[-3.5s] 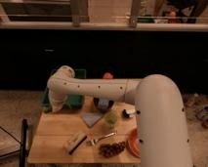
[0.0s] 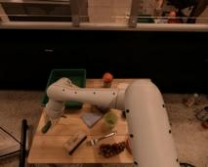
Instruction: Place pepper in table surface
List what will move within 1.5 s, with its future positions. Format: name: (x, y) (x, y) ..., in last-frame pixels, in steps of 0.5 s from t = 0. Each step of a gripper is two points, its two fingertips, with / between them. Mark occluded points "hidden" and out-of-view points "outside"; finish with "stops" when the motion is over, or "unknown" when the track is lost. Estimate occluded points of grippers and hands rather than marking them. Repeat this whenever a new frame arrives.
green pepper: (46, 127) (47, 127) (47, 128) (49, 132)
robot's right gripper: (50, 126)/(48, 125) (50, 126)/(48, 125) (55, 132)/(44, 123) (59, 136)/(42, 122)

